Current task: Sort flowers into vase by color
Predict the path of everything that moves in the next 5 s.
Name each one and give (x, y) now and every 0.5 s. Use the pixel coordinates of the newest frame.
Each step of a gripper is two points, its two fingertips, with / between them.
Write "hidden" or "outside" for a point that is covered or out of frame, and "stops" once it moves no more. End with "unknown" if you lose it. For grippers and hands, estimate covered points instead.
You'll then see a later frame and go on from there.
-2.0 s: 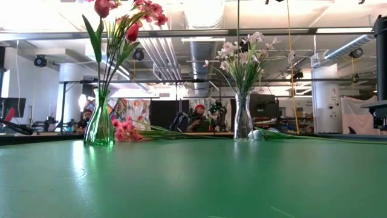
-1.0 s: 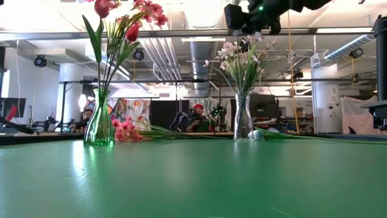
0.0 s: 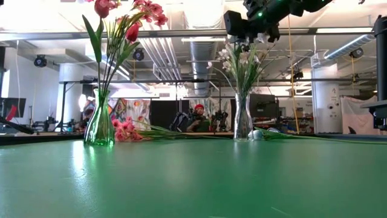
white tulip: (238, 57) (236, 74) stops
robot's right gripper: (231, 42)/(237, 43) (234, 42)/(247, 44) (239, 26)/(253, 31) (239, 18)/(252, 24) (241, 8)/(254, 17) outside/(251, 5) outside/(250, 3) (261, 18)/(262, 34) (306, 70)/(312, 74) (322, 108)/(330, 104) (318, 123)/(327, 117)

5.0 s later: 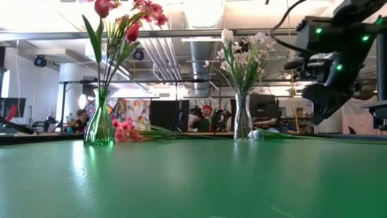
robot's right gripper: (318, 123)/(327, 117) (316, 127)/(325, 122) (315, 135)/(324, 131) (320, 144)/(329, 140) (322, 144)/(326, 143) (317, 136)/(317, 136) (328, 137)/(328, 137) (332, 138)/(332, 138) (301, 125)/(303, 124) (298, 130)/(306, 128) (291, 133)/(298, 132)

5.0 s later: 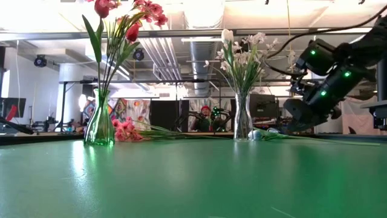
white tulip: (294, 137) (294, 137) (294, 137) (295, 137) (296, 136) (298, 130) (298, 120) (280, 113) (269, 129) (269, 140) (264, 104)
robot's right gripper: (291, 133)/(298, 132) (288, 133)/(295, 133) (294, 139)/(301, 138) (298, 140)/(299, 140) (299, 142)/(299, 142) (303, 134)/(303, 134) (306, 120)/(307, 120) (293, 101)/(293, 101) (271, 111)/(275, 117) (257, 145)/(262, 145) (249, 115)/(250, 115)

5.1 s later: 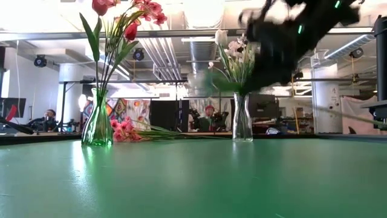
white tulip: (263, 95) (256, 8) (240, 18) (243, 31) (245, 39) (243, 47) (240, 53) (238, 55) (237, 57) (234, 66) (230, 79)
robot's right gripper: (242, 93)/(242, 93) outside outside (241, 4)/(241, 4) (243, 16)/(243, 16) (243, 21)/(243, 21) (239, 29)/(239, 29) (238, 22)/(239, 22) (232, 33)/(232, 33) (229, 33)/(235, 34) (234, 21)/(246, 23)

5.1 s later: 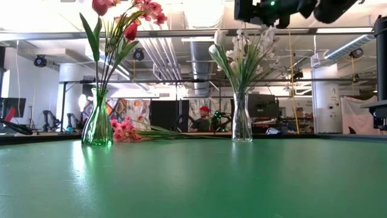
robot's left gripper: outside outside outside outside outside outside outside outside (229, 14)/(248, 9) (232, 22)/(247, 19) (231, 30)/(243, 28)
robot's right gripper: (235, 19)/(247, 21) (239, 12)/(253, 18) (234, 18)/(248, 23) (224, 30)/(241, 33) (230, 33)/(247, 37) (227, 30)/(246, 39) (227, 32)/(245, 40) (227, 32)/(245, 40) (227, 32)/(245, 40) (227, 33)/(245, 40) (224, 38)/(243, 45)

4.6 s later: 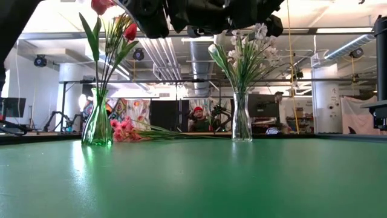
robot's left gripper: (230, 24)/(245, 21) (231, 32)/(242, 29) (235, 31)/(237, 31) (236, 34)/(236, 34) (235, 37)/(236, 37) (236, 37)/(236, 37) (231, 34)/(241, 32) (227, 30)/(242, 27) (222, 28)/(237, 26) (220, 17)/(235, 14) outside
robot's right gripper: (227, 33)/(245, 40) (224, 38)/(243, 45) (223, 38)/(242, 45) (224, 39)/(243, 46) (223, 34)/(241, 42) (222, 25)/(240, 34) (222, 24)/(240, 32) (223, 24)/(240, 32) (224, 22)/(241, 30) (225, 23)/(243, 30) (223, 6)/(237, 18)

